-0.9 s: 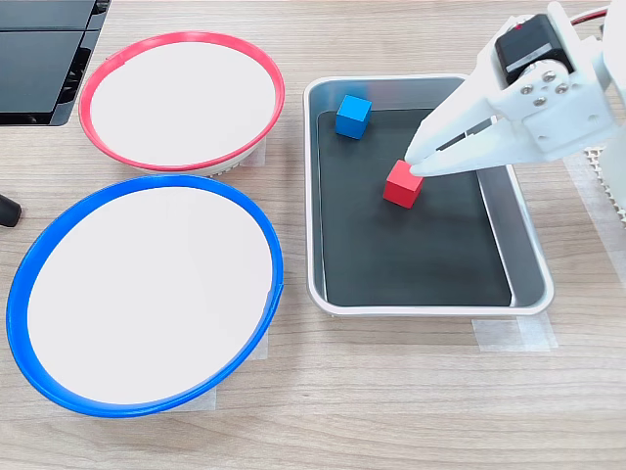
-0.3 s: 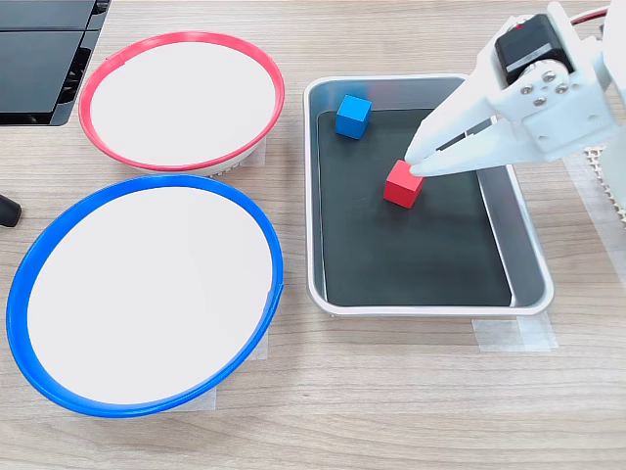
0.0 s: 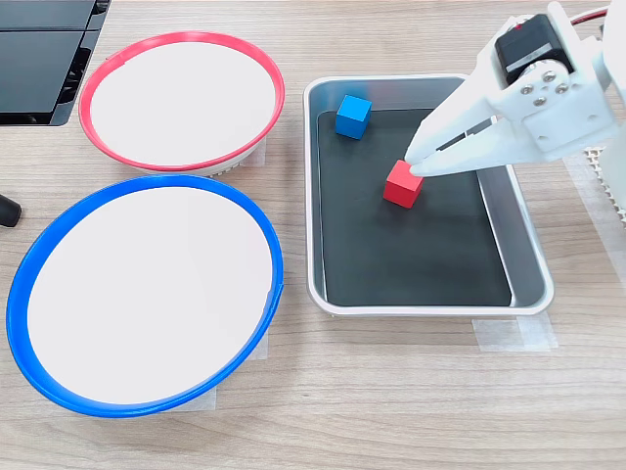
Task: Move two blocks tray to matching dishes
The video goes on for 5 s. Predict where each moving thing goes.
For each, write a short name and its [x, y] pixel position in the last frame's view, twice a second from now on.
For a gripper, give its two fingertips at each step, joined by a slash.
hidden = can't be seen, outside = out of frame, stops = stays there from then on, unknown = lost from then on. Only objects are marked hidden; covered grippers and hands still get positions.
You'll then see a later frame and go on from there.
red block: [404, 184] [404, 184] [404, 184] [405, 185] [410, 169] [229, 61] [194, 106] [180, 124] stops
blue block: [353, 117] [353, 117] [353, 117] [353, 117] [353, 117] [353, 117] [353, 117] [353, 117] [353, 117] [316, 157] [255, 224]
gripper: [420, 150]/[419, 150] [432, 155]/[427, 151] [443, 130]/[437, 136] [403, 154]/[391, 186] [411, 170]/[407, 181] [226, 49]/[214, 53] [209, 93]/[177, 114] [368, 56]/[368, 56] [367, 86]/[350, 103] [351, 107]/[341, 119] [340, 117]/[332, 125]

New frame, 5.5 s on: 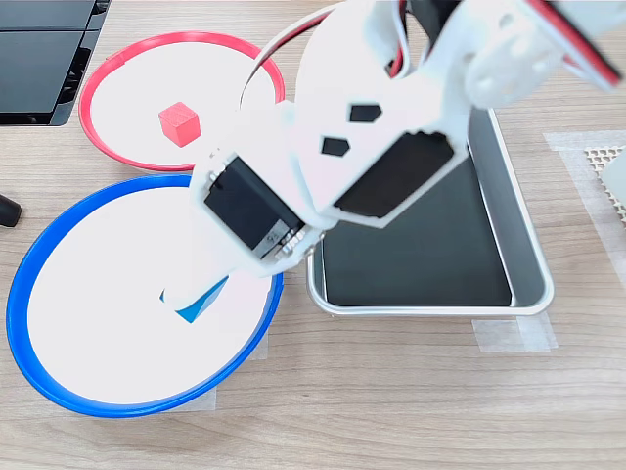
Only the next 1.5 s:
blue block: [194, 291] [178, 302] [162, 312] [147, 323]
gripper: [206, 284]/[193, 293] [160, 247]/[107, 270] outside [396, 140]/[396, 140]

